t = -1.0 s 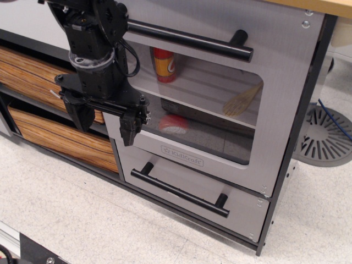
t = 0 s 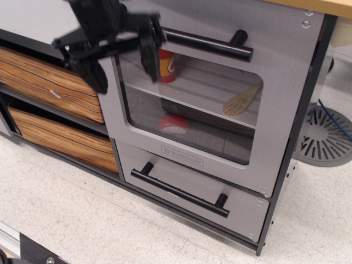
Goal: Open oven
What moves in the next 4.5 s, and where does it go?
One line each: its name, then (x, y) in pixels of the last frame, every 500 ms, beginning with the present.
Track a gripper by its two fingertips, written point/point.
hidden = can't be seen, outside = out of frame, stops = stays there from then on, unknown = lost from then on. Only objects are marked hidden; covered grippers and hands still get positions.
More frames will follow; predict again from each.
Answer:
gray oven door with window and black handle: (193, 87) (193, 87) (193, 87) (191, 89) (183, 97) (172, 111) (166, 134) (175, 153) (174, 152) (176, 155)
black robot gripper: (103, 93)/(155, 81) (125, 66)/(163, 33) (137, 54)/(167, 16) (132, 69)/(163, 33) (123, 79)/(157, 47) (98, 50)/(150, 26) outside (113, 65)/(169, 45) (142, 112)/(194, 97) (141, 121)/(188, 102)

